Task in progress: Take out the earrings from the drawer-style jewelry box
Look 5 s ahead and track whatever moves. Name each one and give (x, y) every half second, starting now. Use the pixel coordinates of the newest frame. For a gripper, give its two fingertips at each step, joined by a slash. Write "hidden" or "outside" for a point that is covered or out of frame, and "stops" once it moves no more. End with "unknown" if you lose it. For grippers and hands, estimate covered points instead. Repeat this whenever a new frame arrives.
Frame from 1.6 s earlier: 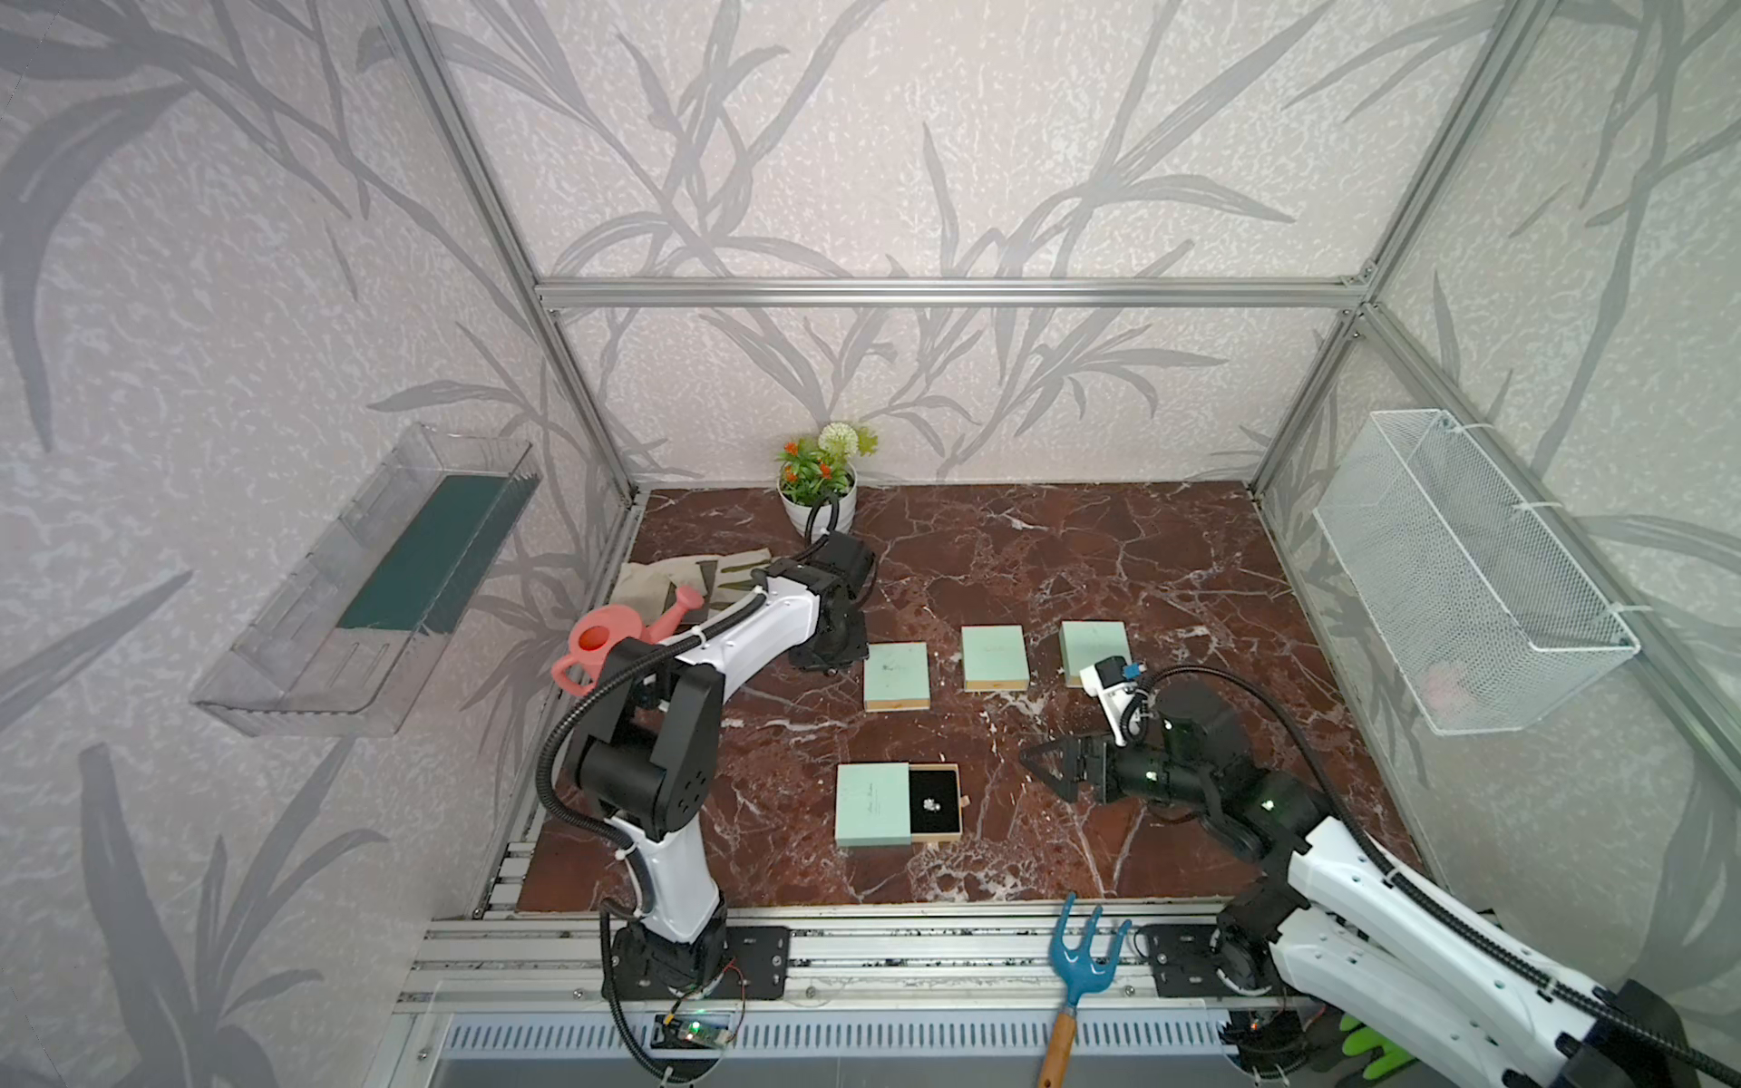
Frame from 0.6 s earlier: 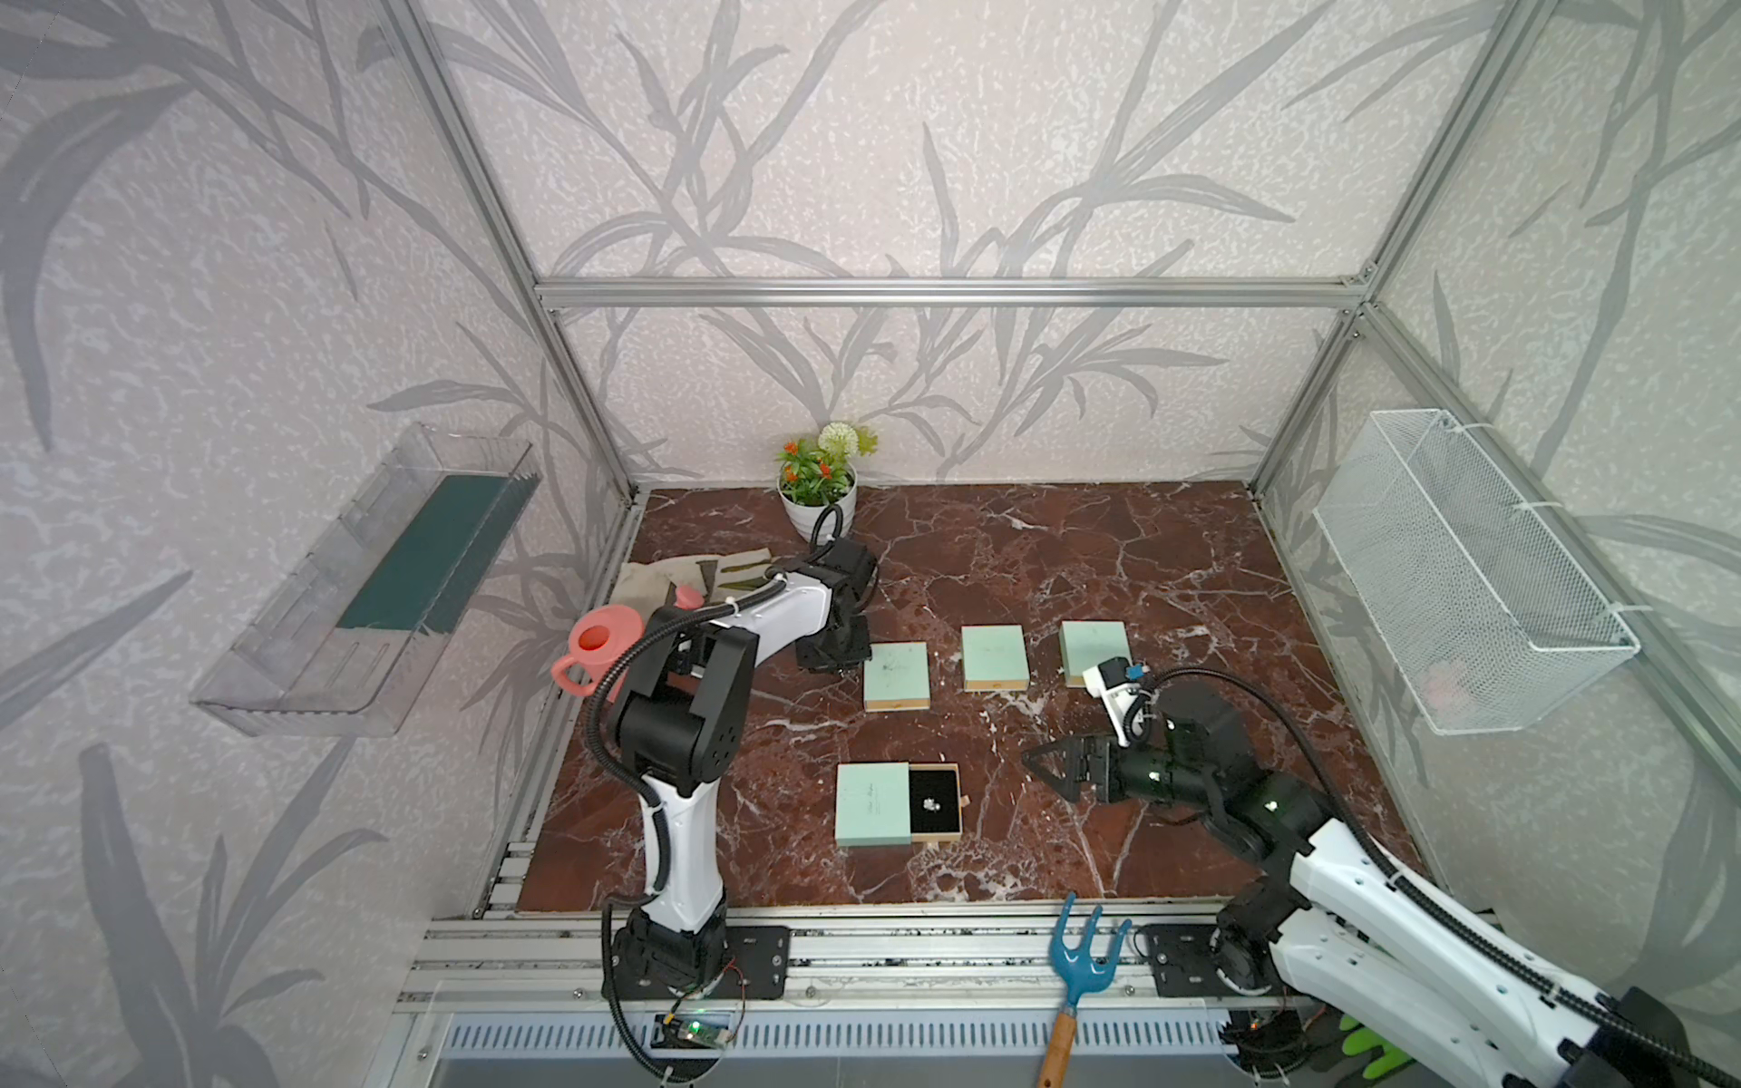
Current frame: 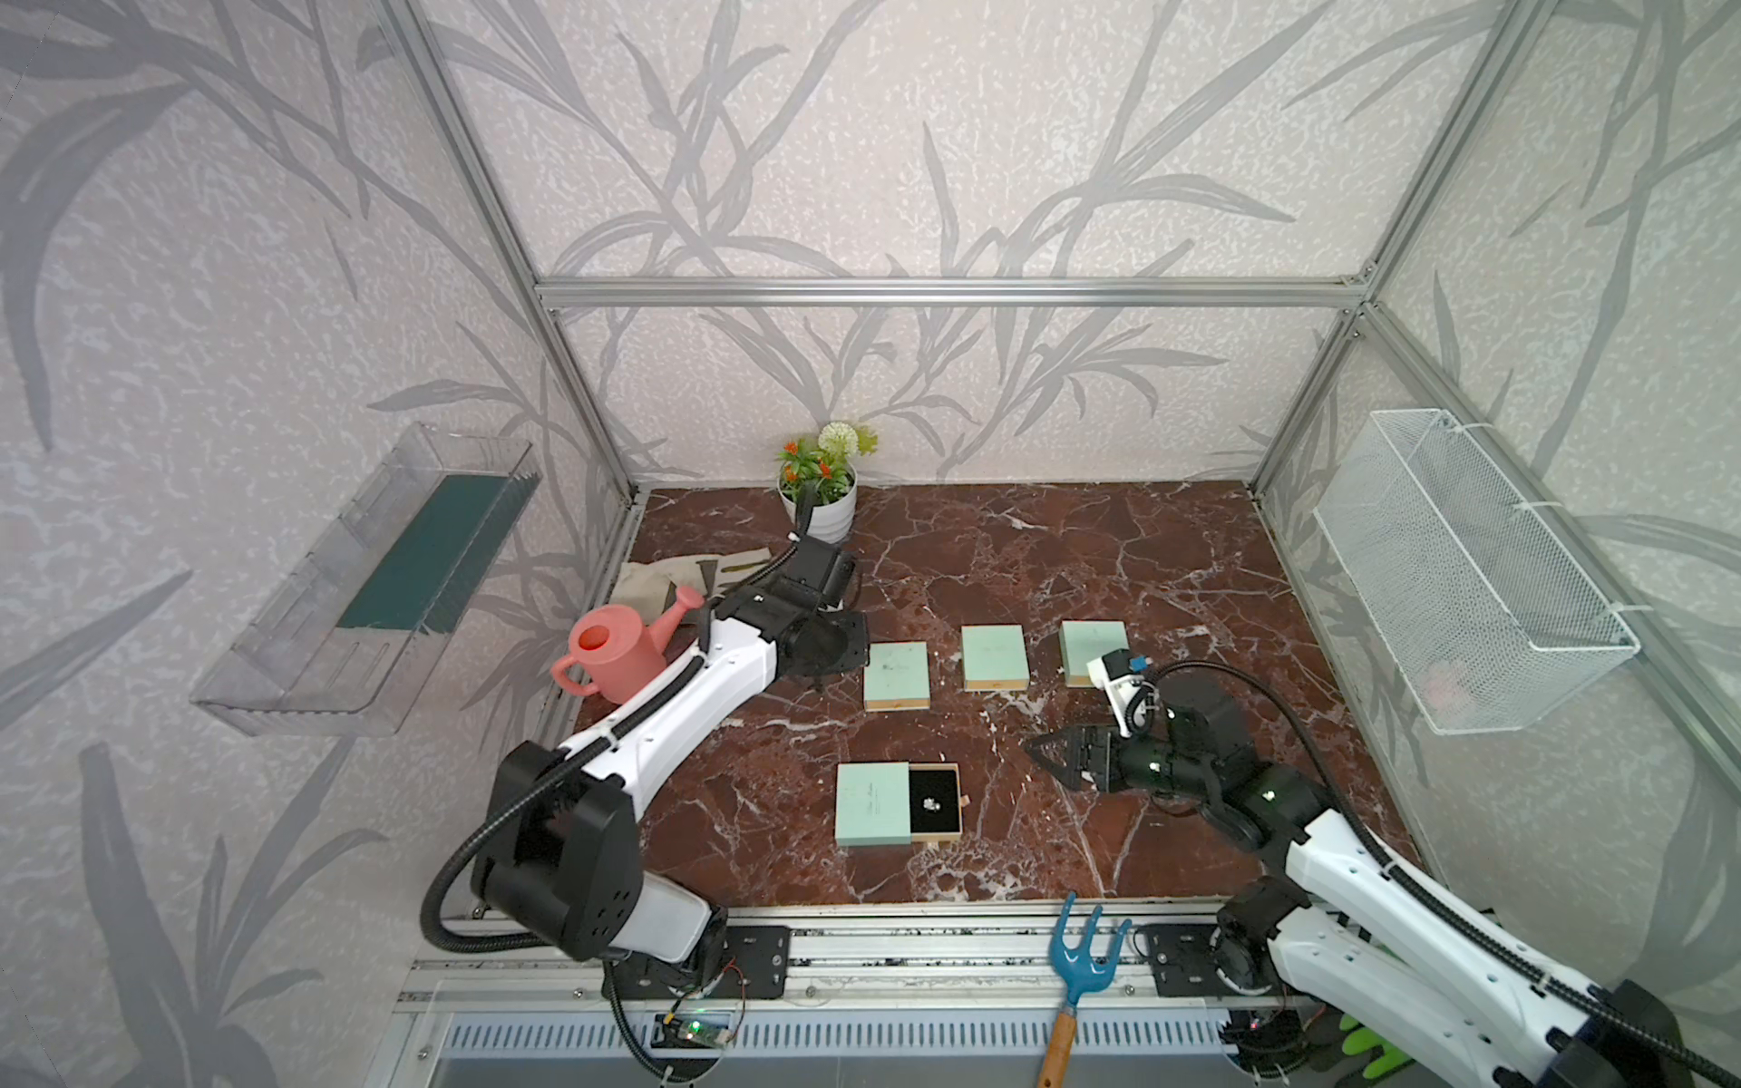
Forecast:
robot's left gripper: (844, 654)/(862, 652) (932, 791)/(947, 803) (940, 802)/(954, 818) (939, 797)/(950, 813) (934, 800)/(944, 815) (936, 795)/(942, 803) (937, 788)/(942, 794) (916, 743)/(923, 748) (836, 678)/(845, 677) stops
robot's right gripper: (1027, 746)/(1069, 741) (1032, 738)/(1072, 734) (1033, 738)/(1071, 735) (1035, 738)/(1073, 735) (1037, 740)/(1075, 738) (1038, 739)/(1076, 739) (1039, 738)/(1077, 739) (1037, 740)/(1075, 741) (1014, 762)/(1047, 753) stops

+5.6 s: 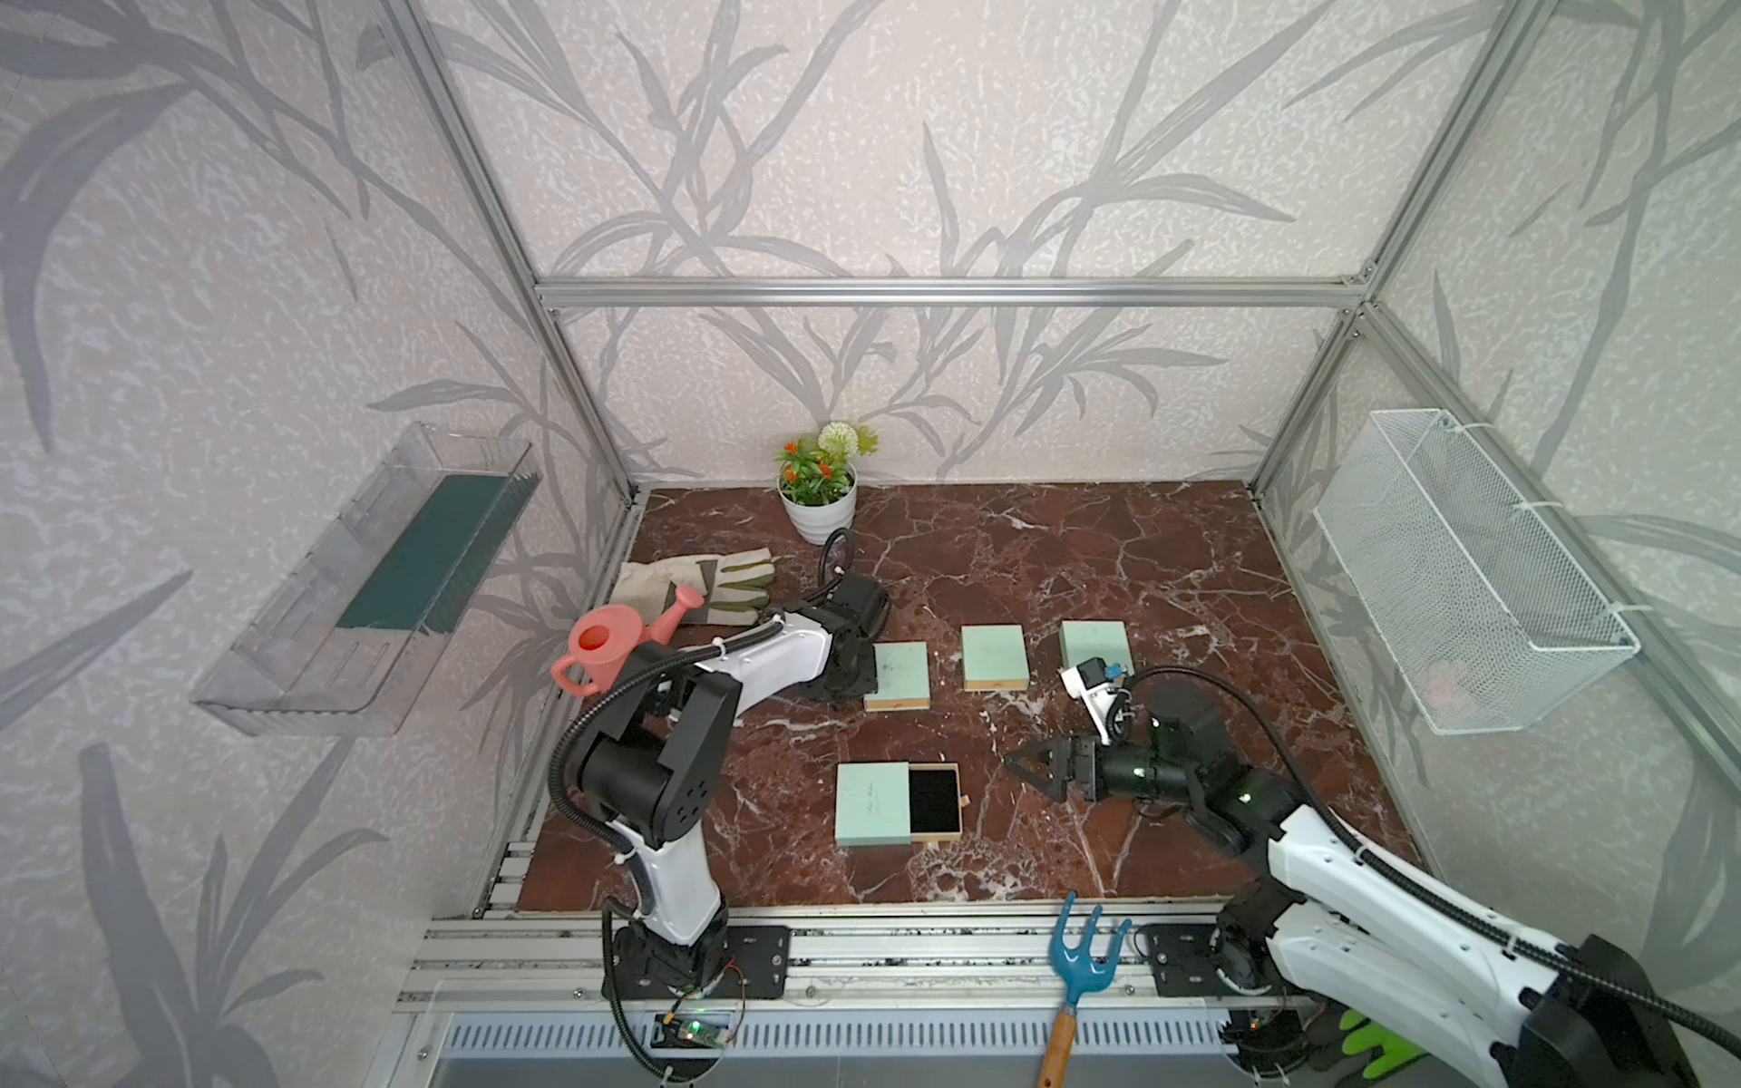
robot's left gripper: (837, 687)/(849, 686) (796, 683)/(819, 677) (791, 803)/(813, 787) (816, 817)/(838, 799) (837, 815)/(859, 799) (844, 814)/(865, 798) (830, 813)/(853, 797) (826, 805)/(872, 763) (867, 852)/(909, 802) (864, 837)/(901, 784) (838, 796)/(881, 747)
robot's right gripper: (1005, 762)/(1038, 756) (989, 797)/(1031, 782) (981, 808)/(992, 806) (970, 812)/(973, 811) (952, 809)/(954, 808) (938, 810)/(941, 809) (941, 806)/(944, 805) (930, 787)/(966, 776) (906, 774)/(939, 765) (895, 767)/(923, 760) (919, 809)/(946, 802)

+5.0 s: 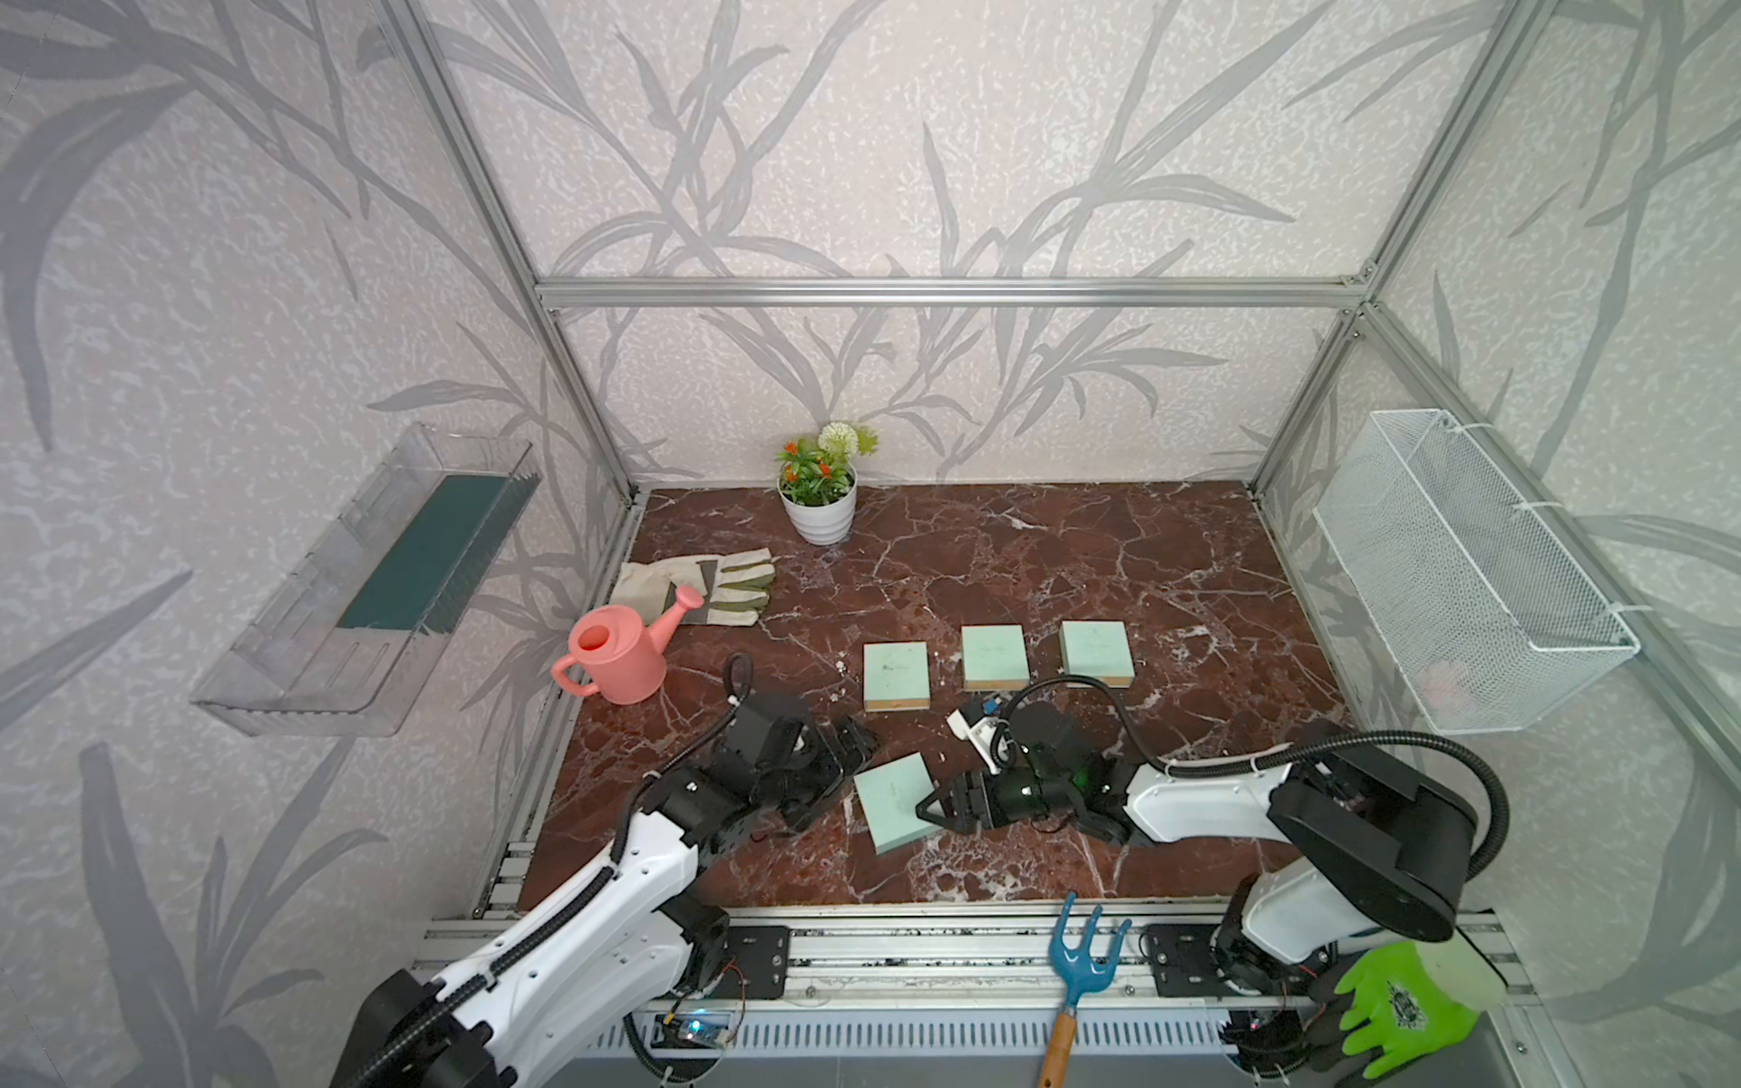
mint green drawer-style jewelry box: (898, 802) (881, 802) (879, 800) (875, 798) (851, 792) (796, 782) (769, 750) (776, 708) (786, 681) stops
robot's left gripper: (836, 789)/(880, 741) (807, 719)/(860, 678) (794, 788)/(843, 745) (824, 806)/(861, 767) (820, 800)/(845, 775) (761, 795)/(785, 769) (729, 760)/(753, 733) (742, 707)/(764, 682) (752, 679)/(773, 655) (752, 680)/(773, 656) (738, 652)/(761, 628)
robot's right gripper: (917, 813)/(944, 806) (859, 864)/(885, 853) (890, 838)/(917, 824) (910, 822)/(931, 819) (875, 805)/(891, 803) (816, 786)/(831, 784) (784, 753)/(801, 751) (790, 706)/(808, 705) (797, 687)/(815, 687) stops

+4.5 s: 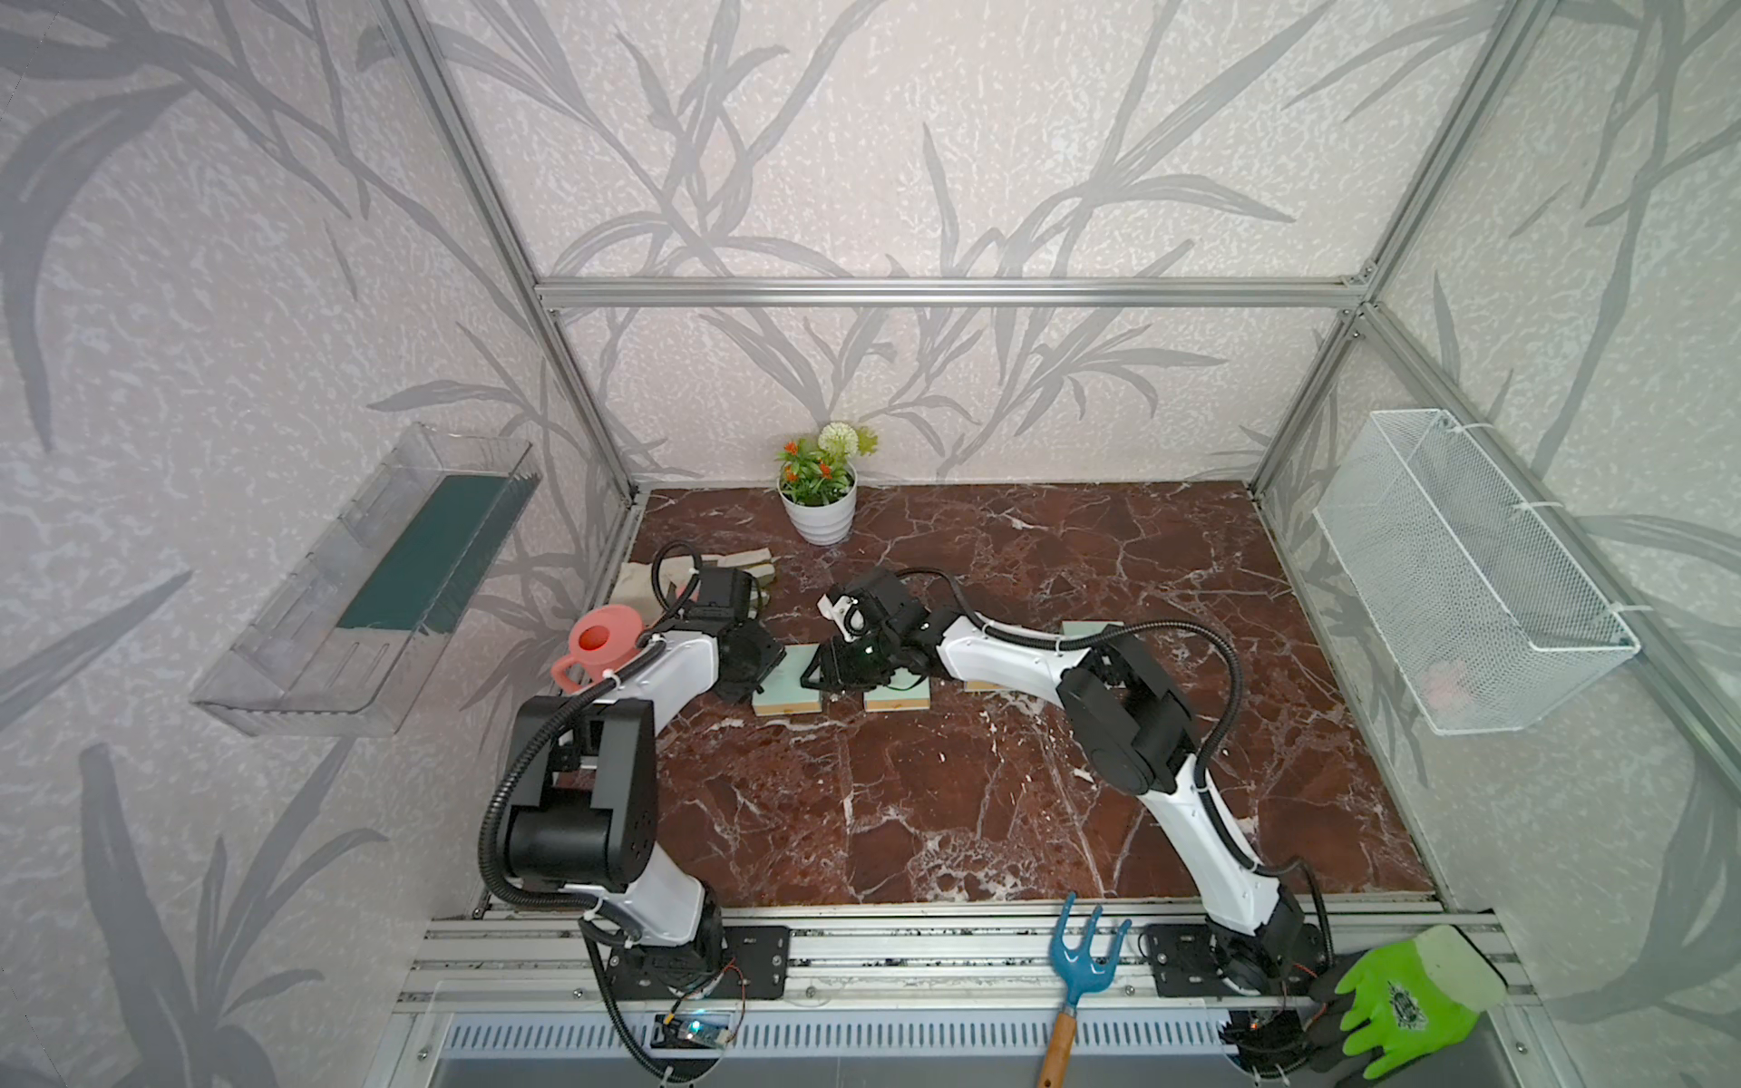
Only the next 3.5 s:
robot's left gripper: (751, 680)/(773, 656) (737, 648)/(760, 624) (741, 597)/(775, 573) (690, 669)/(755, 633) (658, 661)/(728, 632) (665, 651)/(734, 633) stops
robot's right gripper: (798, 683)/(818, 683) (798, 681)/(823, 680) (853, 621)/(900, 598) (1075, 657)/(1149, 640) (1154, 689)/(1232, 693) (1146, 656)/(1219, 660) (1124, 634)/(1194, 632) (1120, 630)/(1190, 627)

